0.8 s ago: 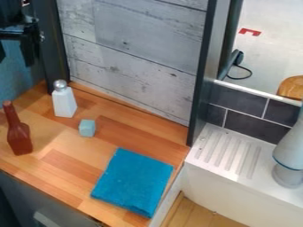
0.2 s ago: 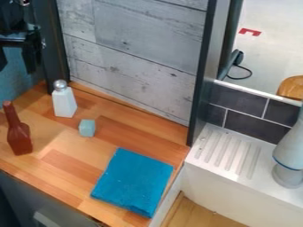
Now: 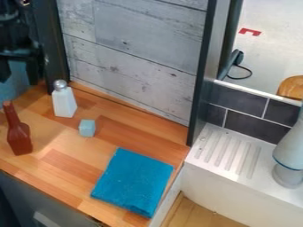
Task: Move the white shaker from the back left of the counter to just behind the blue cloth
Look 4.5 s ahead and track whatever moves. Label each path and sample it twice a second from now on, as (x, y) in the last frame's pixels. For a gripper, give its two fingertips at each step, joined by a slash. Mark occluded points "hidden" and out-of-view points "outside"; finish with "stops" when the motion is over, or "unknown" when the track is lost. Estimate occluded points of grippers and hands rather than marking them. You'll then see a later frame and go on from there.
white salt shaker: (64, 100) (64, 100) (64, 100) (64, 100) (63, 100) (70, 89) (120, 101) (142, 113) (154, 126) (154, 129)
black robot gripper: (3, 82)/(34, 85) (25, 80)/(55, 85) (36, 84)/(65, 89) (43, 89)/(66, 91) (50, 93)/(66, 92) (57, 80)/(73, 80) (109, 87)/(125, 92) (132, 100)/(147, 106) (144, 114)/(160, 120) (141, 121)/(161, 130)

